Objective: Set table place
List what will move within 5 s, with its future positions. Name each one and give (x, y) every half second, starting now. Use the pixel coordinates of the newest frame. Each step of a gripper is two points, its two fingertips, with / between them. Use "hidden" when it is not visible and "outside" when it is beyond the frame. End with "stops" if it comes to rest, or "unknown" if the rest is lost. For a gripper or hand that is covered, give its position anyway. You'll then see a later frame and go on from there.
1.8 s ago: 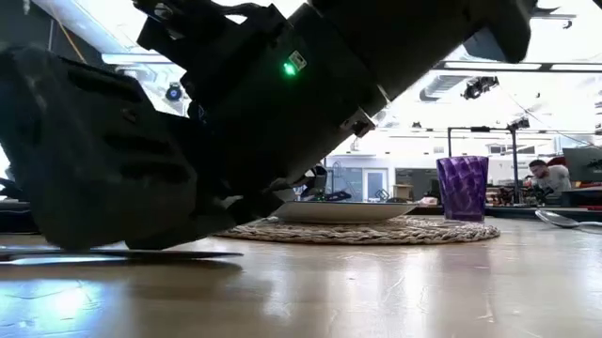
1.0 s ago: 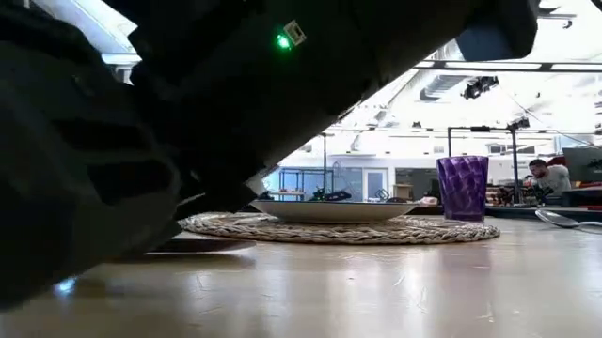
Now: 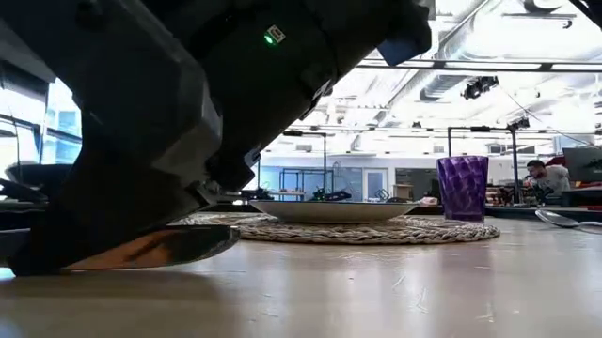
silver table knife: (71, 250) (55, 248) (58, 247) (78, 244) (67, 35) hidden hidden hidden hidden hidden (468, 18)
right gripper: (17, 270)/(39, 263) (21, 269)/(39, 264) (19, 269)/(38, 264) (96, 220)/(111, 216) outside outside outside outside outside outside outside

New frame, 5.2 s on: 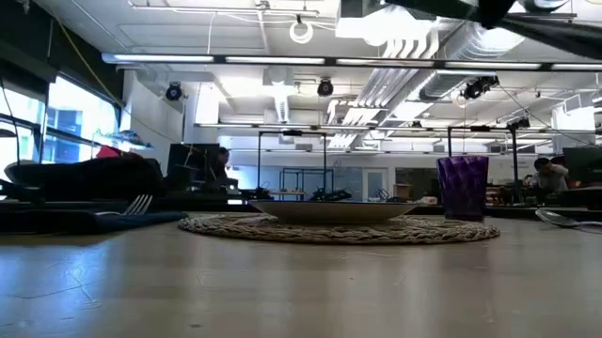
silver table knife: (503, 22) (540, 74) (553, 198) (552, 204) (555, 212) (553, 216) (552, 221) (555, 226) stops
right gripper: (487, 27)/(495, 21) (553, 86)/(561, 81) (557, 207)/(566, 205) (552, 212)/(562, 210) (564, 221)/(572, 219) (558, 225)/(568, 224) (557, 229)/(567, 229) (551, 232)/(573, 229) (539, 221)/(568, 220) (542, 219)/(568, 221) (569, 232)/(581, 230)

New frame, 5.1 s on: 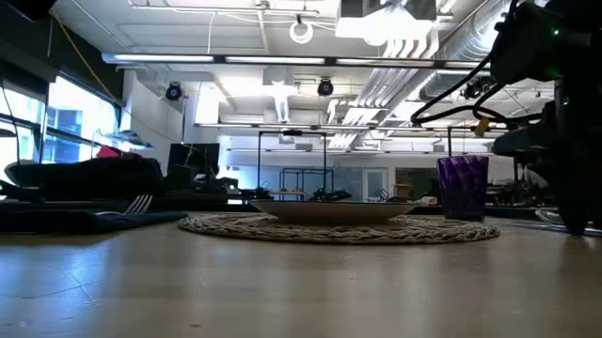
right gripper: (574, 235)/(583, 232) (582, 236)/(593, 233) (584, 236)/(596, 234) (581, 235)/(594, 234) (581, 235)/(594, 234) (581, 235)/(594, 234) (581, 229)/(593, 228) (582, 221)/(593, 220) (585, 224)/(596, 223) (589, 226)/(599, 225) (592, 227)/(600, 225)

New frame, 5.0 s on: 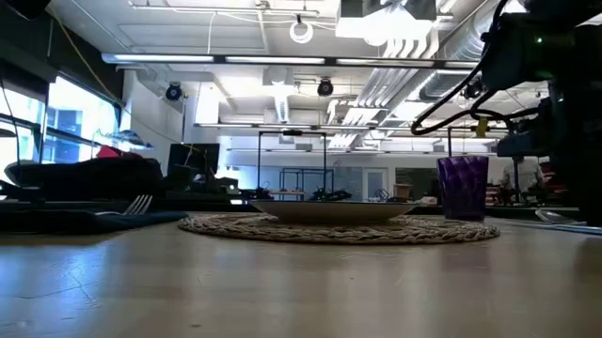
right gripper: (592, 227)/(600, 225) (597, 223)/(600, 221) (585, 227)/(597, 226) (584, 227)/(597, 226) (595, 228)/(600, 226) (599, 228)/(600, 226) (600, 227)/(600, 225) (594, 227)/(599, 226) (579, 227)/(593, 227) (564, 212)/(590, 213) (547, 193)/(588, 195)

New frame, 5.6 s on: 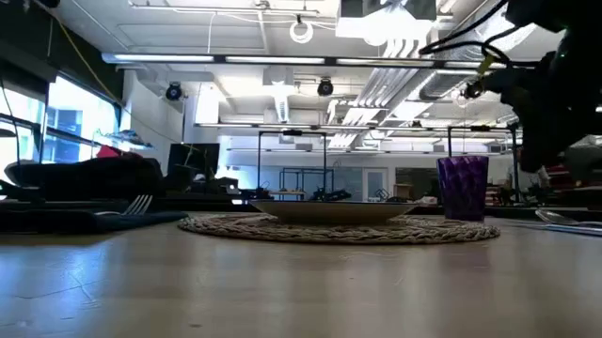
right gripper: (528, 170)/(585, 173) (510, 153)/(597, 142) (493, 135)/(589, 123) (469, 105)/(545, 124) (465, 77)/(519, 124) (479, 56)/(513, 117) (480, 64)/(513, 123) (480, 67)/(512, 125) (480, 70)/(512, 127) stops
left gripper: outside (167, 17)/(145, 75) (170, 51)/(141, 97) (159, 79)/(122, 117) (137, 69)/(109, 115) (115, 45)/(106, 105) (134, 56)/(118, 108) (135, 63)/(118, 108) (137, 69)/(119, 107) stops

